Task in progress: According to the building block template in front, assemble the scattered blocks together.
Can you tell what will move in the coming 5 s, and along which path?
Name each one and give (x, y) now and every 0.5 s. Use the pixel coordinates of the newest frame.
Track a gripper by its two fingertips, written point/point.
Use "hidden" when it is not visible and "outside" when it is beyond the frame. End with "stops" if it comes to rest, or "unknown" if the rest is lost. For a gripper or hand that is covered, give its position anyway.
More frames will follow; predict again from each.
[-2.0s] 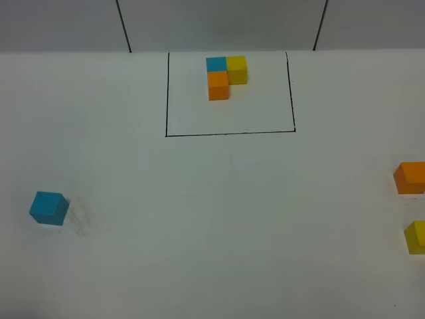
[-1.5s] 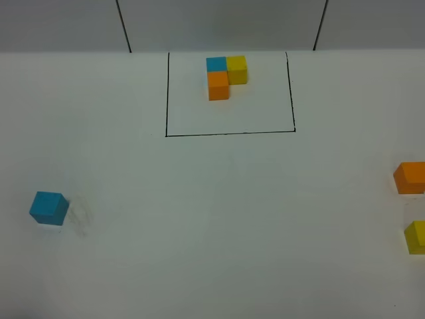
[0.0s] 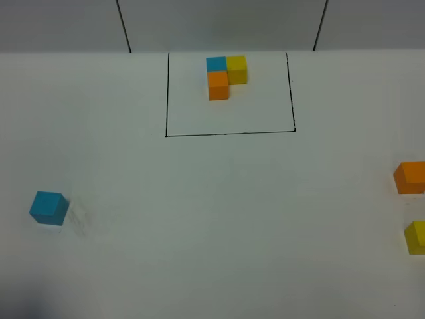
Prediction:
blue cube: (49, 208) (49, 208) (49, 208) (49, 208) (49, 208) (49, 208) (48, 208) (51, 208) (69, 203) (85, 199) (90, 199)
left gripper: outside outside (19, 211)/(2, 212) (47, 209)/(10, 210) (62, 211)/(25, 212) (66, 212)/(29, 212) (63, 211)/(32, 211) (64, 211)/(38, 209) (79, 212)/(62, 197) (91, 213)/(84, 188) (96, 214)/(91, 187)

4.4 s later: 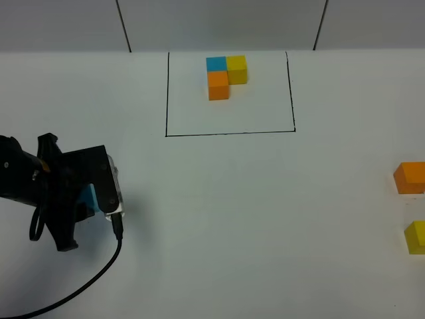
blue cube: (84, 199) (89, 199) (94, 198) (111, 179) (130, 154) (159, 148) (184, 153) (188, 166) stops
left gripper: (90, 213)/(82, 188) (95, 214)/(89, 187) (99, 214)/(97, 186) (116, 196)/(113, 166) (136, 171)/(133, 141) (168, 166)/(163, 137) (190, 167)/(187, 142) (191, 178)/(188, 154) (195, 180)/(192, 155) (196, 181)/(192, 154) (196, 174)/(190, 143)

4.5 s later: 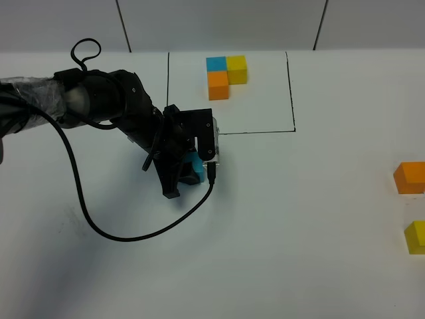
left gripper: (196, 181)/(192, 154) (196, 173)/(190, 143) (195, 166)/(188, 132) (197, 159)/(179, 135) (200, 148)/(170, 142) (201, 120)/(170, 133) (170, 103)/(137, 126) (103, 117)/(72, 141) (23, 161)/(0, 181) outside outside

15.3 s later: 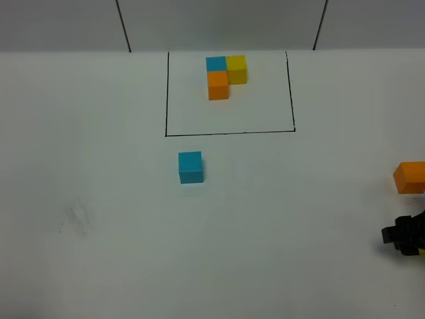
yellow cube: (422, 238) (422, 238) (418, 212) (409, 183) (388, 224) (368, 221) (362, 222) (346, 195) (312, 177) (275, 167) (237, 157)
right gripper: (398, 244)/(424, 243) (402, 245)/(424, 243) (401, 223)/(424, 214) (398, 198)/(421, 177) (389, 243)/(390, 208) (369, 241)/(371, 206) (363, 241)/(364, 205) (347, 215)/(349, 179) (314, 195)/(316, 161) (278, 184)/(278, 152) (241, 172)/(241, 143)

